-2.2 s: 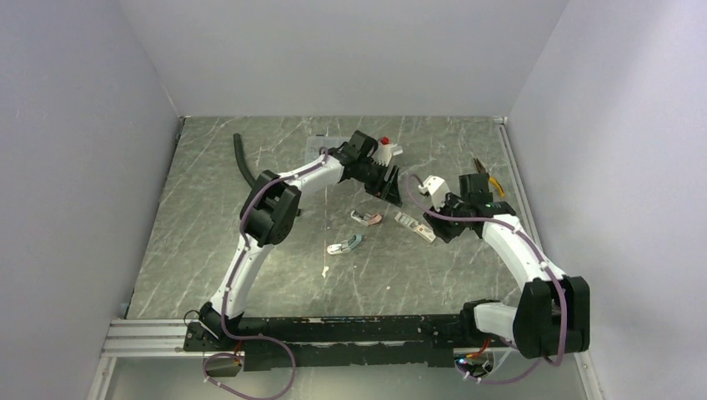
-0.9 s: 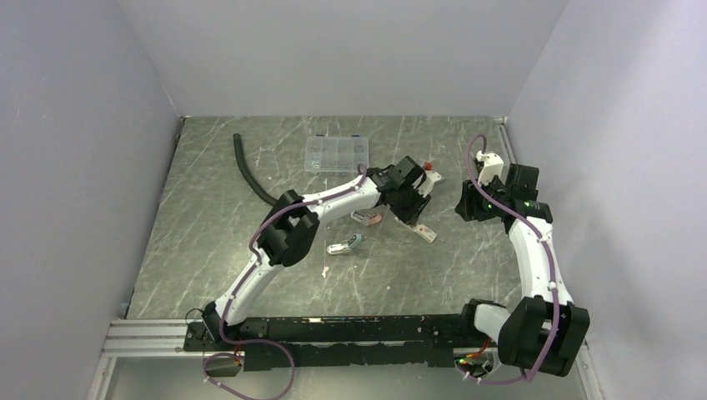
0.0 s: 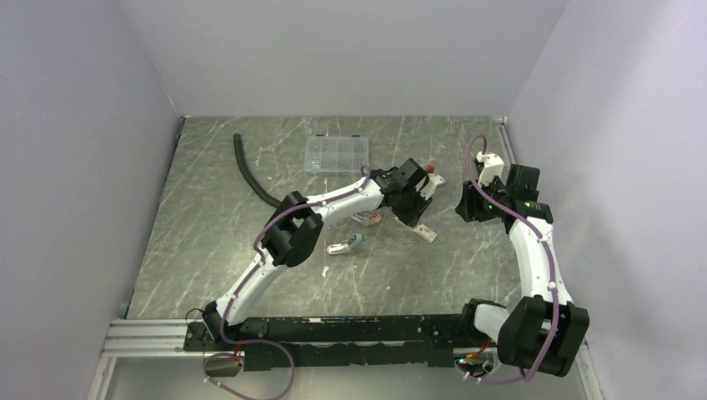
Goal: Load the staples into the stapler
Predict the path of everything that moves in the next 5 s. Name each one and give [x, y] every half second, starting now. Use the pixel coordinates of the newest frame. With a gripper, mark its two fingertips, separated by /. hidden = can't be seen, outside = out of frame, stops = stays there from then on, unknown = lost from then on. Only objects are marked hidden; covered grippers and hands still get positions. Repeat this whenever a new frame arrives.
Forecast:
staple strip: hidden hidden hidden hidden hidden [405, 218] [390, 200] [389, 190] stops
robot's left gripper: [412, 221]/[416, 226] [413, 222]/[416, 226] [413, 223]/[415, 225] [414, 223]/[415, 224] [413, 223]/[414, 224] [411, 218]/[411, 219] [390, 196]/[391, 197] [386, 188]/[387, 188] stops
robot's right gripper: [457, 209]/[470, 206] [456, 209]/[469, 206] [457, 209]/[470, 206] [456, 210]/[469, 206] [455, 210]/[468, 206] [453, 210]/[466, 207] [433, 203]/[442, 199] [391, 195]/[398, 189] [388, 193]/[392, 189] stops

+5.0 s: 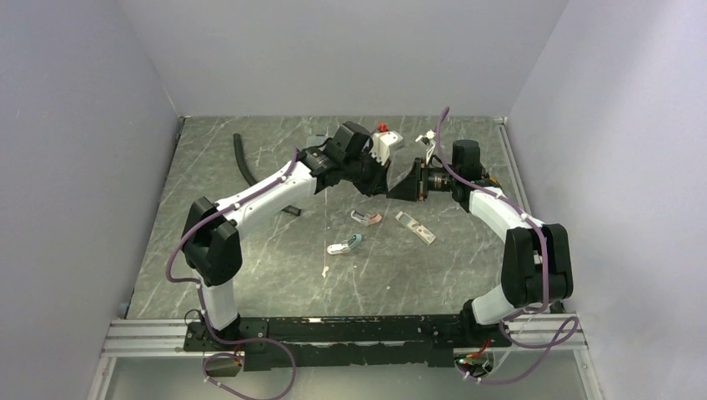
staple strip: [388, 194] [388, 196] [388, 201] [392, 206] [393, 210] [391, 215] [390, 219] [388, 218] [388, 218] [385, 216] [383, 202]
robot's left gripper: [387, 191]/[387, 191] [385, 191]/[388, 193] [381, 189]/[389, 199] [386, 189]/[393, 200] [382, 204]/[384, 213] [389, 215]/[388, 223] [389, 216]/[388, 224] [390, 217]/[389, 223] [389, 218]/[389, 220] [385, 217]/[385, 218] [377, 200]/[377, 201]
robot's right gripper: [387, 194]/[388, 193] [388, 194]/[388, 194] [390, 199]/[390, 199] [393, 205]/[393, 204] [397, 206]/[397, 205] [392, 215]/[392, 214] [391, 218]/[391, 217] [389, 214]/[389, 212] [389, 213]/[389, 212] [389, 215]/[391, 206] [399, 190]/[404, 186]

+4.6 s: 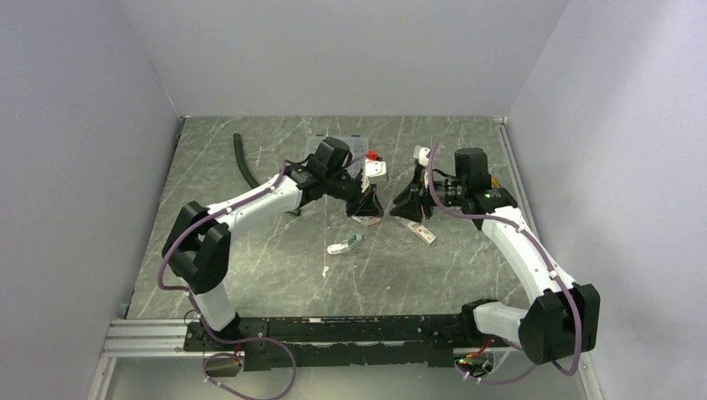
staple strip: [383, 214] [382, 197] hidden hidden hidden hidden hidden hidden hidden hidden hidden
robot's left gripper: [383, 214]/[383, 215] [376, 198]/[377, 199] [374, 195]/[374, 195] [373, 196]/[373, 197] [373, 195]/[374, 196] [373, 195]/[373, 196] [373, 196]/[373, 197] [372, 196]/[372, 197] [371, 195]/[371, 196] [372, 192]/[373, 196] [373, 188]/[378, 201]
robot's right gripper: [390, 211]/[393, 202] [397, 188]/[401, 186] [386, 188]/[391, 187] [379, 188]/[385, 187] [376, 190]/[381, 188] [375, 190]/[379, 189] [374, 191]/[377, 190] [373, 191]/[376, 190] [373, 190]/[375, 190] stops

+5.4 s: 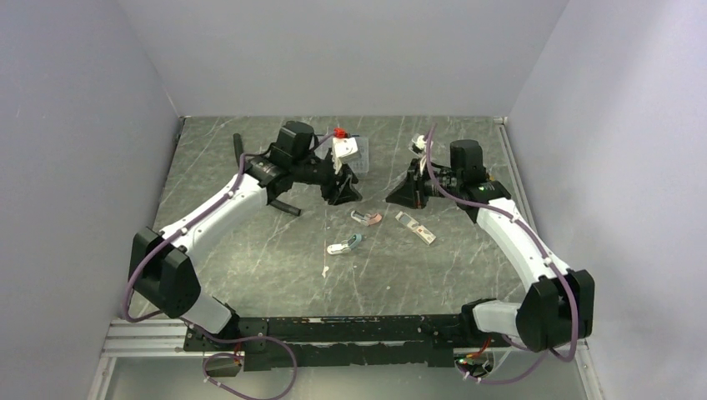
staple strip: [384, 200] [383, 209] [381, 214] [380, 217] [380, 218] [380, 218] [380, 219] [367, 223] hidden hidden hidden
robot's left gripper: [359, 183]/[362, 199] [374, 209]/[370, 222] [385, 212]/[380, 225] [384, 217]/[380, 225] [385, 217]/[382, 222] [384, 218]/[381, 224] [383, 218]/[381, 221] [374, 219]/[374, 222] [338, 229]/[338, 232] [328, 234]/[328, 237] [347, 208]/[348, 212]
robot's right gripper: [387, 198]/[388, 196] [385, 207]/[386, 204] [382, 214]/[382, 212] [382, 214]/[382, 212] [382, 215]/[382, 212] [382, 216]/[382, 213] [382, 216]/[382, 213] [384, 223]/[386, 205] [390, 223]/[393, 206] [382, 219]/[387, 206] [364, 204]/[367, 201]

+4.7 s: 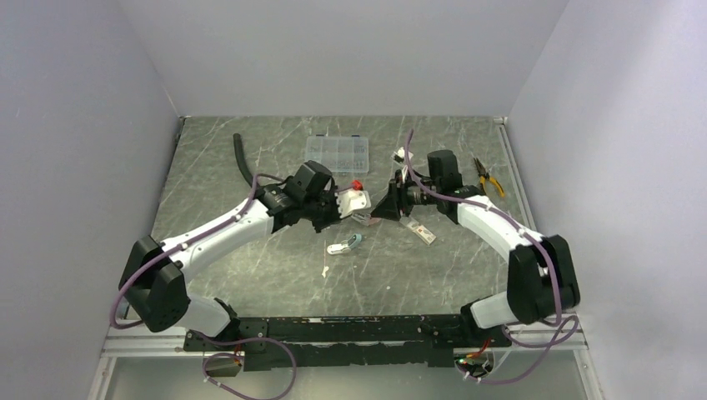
robot's left gripper: [339, 218]/[340, 221] [349, 208]/[350, 211] [351, 206]/[352, 209] [351, 206]/[352, 209] [351, 206]/[352, 210] [351, 206]/[352, 209] [352, 207]/[353, 210] [351, 206]/[353, 211] [350, 201]/[354, 214] [332, 201]/[335, 216] [315, 197]/[321, 210]
robot's right gripper: [371, 213]/[375, 207] [360, 200]/[362, 199] [353, 204]/[355, 203] [353, 204]/[354, 203] [353, 205]/[354, 204] [353, 206]/[354, 205] [353, 206]/[353, 206] [353, 207]/[353, 207] [354, 207]/[354, 207] [358, 205]/[358, 205] [352, 222]/[352, 222]

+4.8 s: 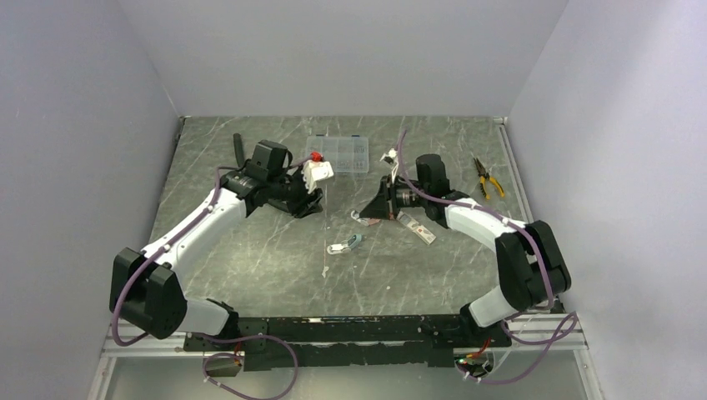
staple strip: [358, 215] [347, 226] [364, 209] [381, 194] [383, 195] [384, 197] [381, 203] [356, 231] hidden hidden hidden
robot's left gripper: [318, 196]/[323, 210] [304, 198]/[312, 208] [316, 219]/[320, 231] [334, 242]/[335, 253] [336, 247]/[338, 254] [344, 244]/[350, 260] [326, 221]/[335, 240] [307, 187]/[320, 204] [290, 171]/[307, 186] stops
robot's right gripper: [359, 215]/[359, 215] [345, 227]/[345, 227] [360, 214]/[360, 214] [385, 192]/[385, 192] [387, 193]/[387, 193] [392, 191]/[392, 191] [382, 204]/[382, 204] [353, 233]/[353, 233] [347, 240]/[347, 240] stops

